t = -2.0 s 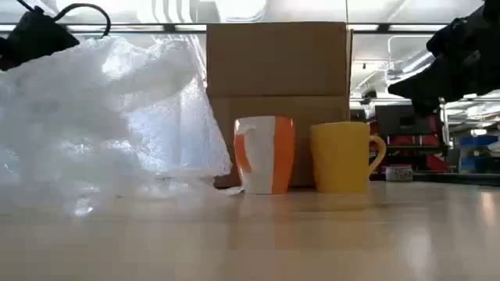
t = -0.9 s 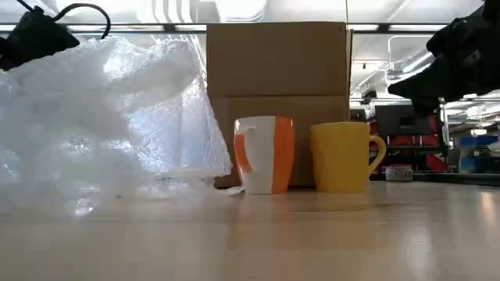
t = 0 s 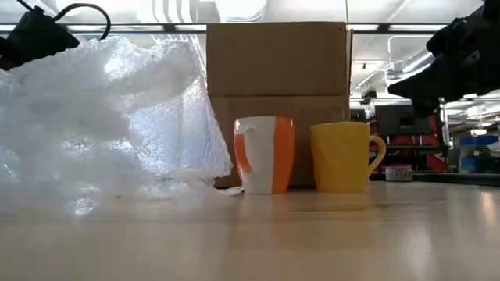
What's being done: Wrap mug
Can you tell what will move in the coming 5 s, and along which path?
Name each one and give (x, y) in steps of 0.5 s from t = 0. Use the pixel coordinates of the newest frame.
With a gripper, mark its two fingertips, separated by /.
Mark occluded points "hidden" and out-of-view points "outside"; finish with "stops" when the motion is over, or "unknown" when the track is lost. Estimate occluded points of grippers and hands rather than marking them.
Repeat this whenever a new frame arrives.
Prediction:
bubble wrap sheet: (113, 125) (113, 125) (113, 125) (113, 125) (113, 125) (113, 125) (120, 119) (185, 93) (253, 81) (251, 77) (251, 74)
crumpled bubble wrap: (35, 148) (35, 148) (35, 148) (35, 148) (35, 148) (35, 148) (35, 146) (37, 137) (37, 147) stops
left gripper: (98, 129)/(70, 134) (98, 129)/(70, 134) (98, 126)/(70, 133) (106, 103)/(100, 103) (115, 80)/(130, 73) (137, 64)/(154, 58) (163, 42)/(173, 39) outside outside outside outside
right gripper: (388, 89)/(420, 116) (388, 89)/(420, 116) (388, 89)/(420, 116) (388, 89)/(419, 112) (388, 89)/(417, 107) (388, 89)/(421, 116) (388, 87)/(423, 119) (397, 43)/(411, 95) (395, 42)/(402, 91) (380, 91)/(401, 121) (367, 107)/(381, 118)

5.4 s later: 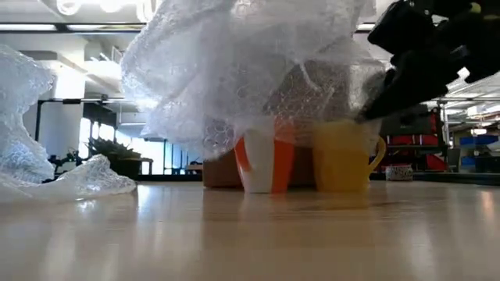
bubble wrap sheet: (250, 72) (262, 81) (219, 105) (238, 137) (273, 137) (289, 150) (305, 160) (281, 152) (273, 180) stops
crumpled bubble wrap: (37, 147) (37, 147) (37, 147) (37, 147) (37, 147) (35, 152) hidden (30, 162) (28, 170) stops
left gripper: outside outside outside (219, 37)/(228, 34) (215, 78)/(225, 76) (121, 135)/(131, 133) (12, 199)/(27, 195) (155, 84)/(117, 105) (117, 220)/(90, 199) (100, 218)/(81, 199) (107, 211)/(88, 192)
right gripper: (357, 119)/(366, 116) outside outside (402, 152)/(412, 148) outside outside outside outside outside outside outside

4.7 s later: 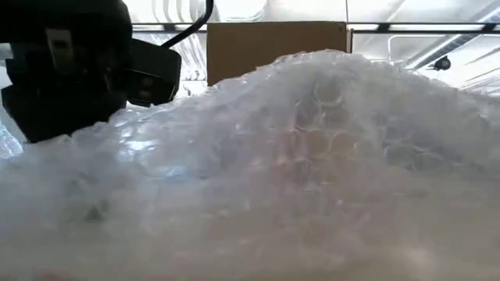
bubble wrap sheet: (270, 180) (273, 176) (269, 183) (266, 185) (266, 183) (266, 183) (264, 176) (262, 163) (262, 194) (257, 185) (246, 148)
crumpled bubble wrap: (28, 170) (28, 170) (28, 170) (28, 170) (28, 170) (28, 170) (28, 170) (28, 170) (28, 170) (32, 173) (43, 179)
left gripper: (94, 217)/(78, 199) (116, 208)/(95, 187) (121, 174)/(119, 166) (137, 103)/(117, 98) (76, 82)/(68, 75) (42, 120)/(58, 115) (66, 132)/(78, 128) (90, 133)/(100, 129) (117, 105)/(126, 101) outside (152, 136)/(155, 131)
right gripper: outside outside outside outside (490, 195)/(498, 191) (489, 197)/(498, 194) (488, 197)/(498, 194) (486, 197)/(497, 194) (492, 191)/(498, 189) outside (480, 197)/(494, 197)

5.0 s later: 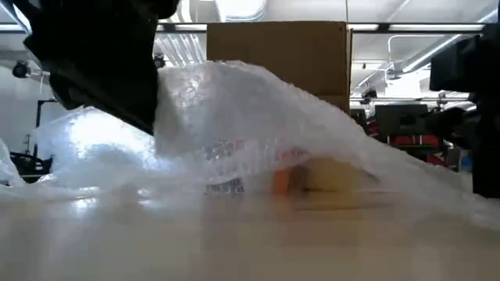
bubble wrap sheet: (246, 148) (293, 101) (230, 176) (242, 207) (242, 198) (242, 163) (242, 200) (255, 152) (256, 145) (246, 178) (235, 203)
left gripper: (152, 136)/(155, 131) (187, 55)/(189, 51) (103, 67)/(109, 64) (58, 111)/(69, 108) outside (116, 22)/(123, 17) outside (127, 54)/(134, 50) outside outside outside

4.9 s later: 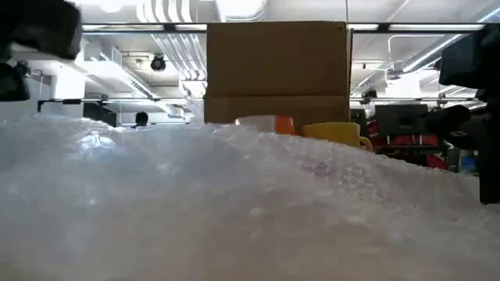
bubble wrap sheet: (238, 205) (223, 195) (246, 219) (249, 225) (250, 229) stops
yellow mug: (334, 157) (334, 157) (334, 157) (334, 157) (334, 157) (335, 152) (342, 127) (361, 80) (347, 119) (341, 138) (340, 141)
left gripper: outside outside outside (89, 203)/(98, 197) (132, 169)/(125, 183) (141, 159)/(131, 179) (145, 156)/(133, 177) (147, 154)/(135, 170) (148, 154)/(138, 162) (148, 154)/(140, 160) (151, 152)/(143, 158)
right gripper: (484, 204)/(496, 203) (484, 205)/(496, 205) (473, 204)/(489, 204) (476, 186)/(492, 186) (372, 121)/(365, 119) (342, 129)/(332, 121) (355, 114)/(349, 108) (396, 56)/(380, 51) (380, 100)/(368, 93) (394, 75)/(364, 78) outside

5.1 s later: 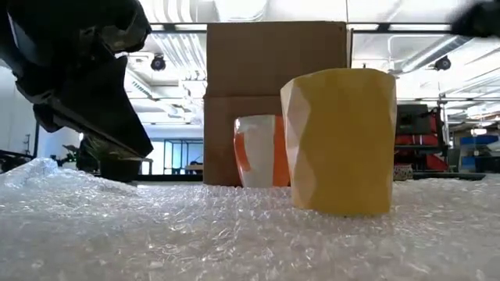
bubble wrap sheet: (250, 232) (250, 232) (256, 228) (287, 203) (296, 194) (296, 193) (291, 197) (287, 201) stops
left gripper: (152, 151)/(144, 158) (154, 149)/(146, 156) (164, 141)/(156, 147) (166, 131)/(159, 137) (217, 70)/(210, 77) outside outside (328, 82)/(322, 86) stops
right gripper: outside outside outside outside (375, 35)/(363, 31) (359, 44)/(349, 41) (352, 47)/(343, 43) (360, 41)/(349, 37) (378, 24)/(367, 23) (384, 58)/(376, 52) (387, 98)/(379, 90)

